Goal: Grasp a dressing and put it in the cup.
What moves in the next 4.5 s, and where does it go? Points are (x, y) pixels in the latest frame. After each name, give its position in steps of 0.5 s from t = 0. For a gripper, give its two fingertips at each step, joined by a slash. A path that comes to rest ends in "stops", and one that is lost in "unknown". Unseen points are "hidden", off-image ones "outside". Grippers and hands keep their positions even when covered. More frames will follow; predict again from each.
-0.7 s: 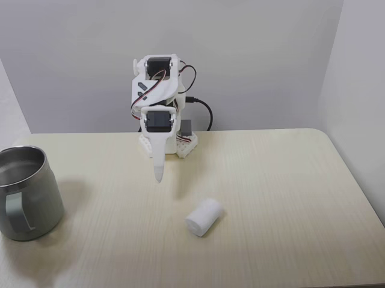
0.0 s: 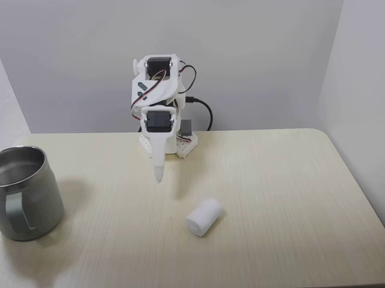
white gauze roll: (204, 217) (204, 217) (204, 217) (204, 217) (204, 217) (202, 215) (177, 191) (100, 140) (16, 121) (6, 132)
white robot gripper: (159, 182)/(159, 179) (173, 184)/(166, 178) (188, 185)/(174, 176) (203, 194)/(183, 182) (219, 223)/(198, 208) (217, 224)/(200, 209) (190, 199)/(179, 186) (110, 151)/(109, 141) (12, 128)/(21, 125) (0, 114)/(10, 130)

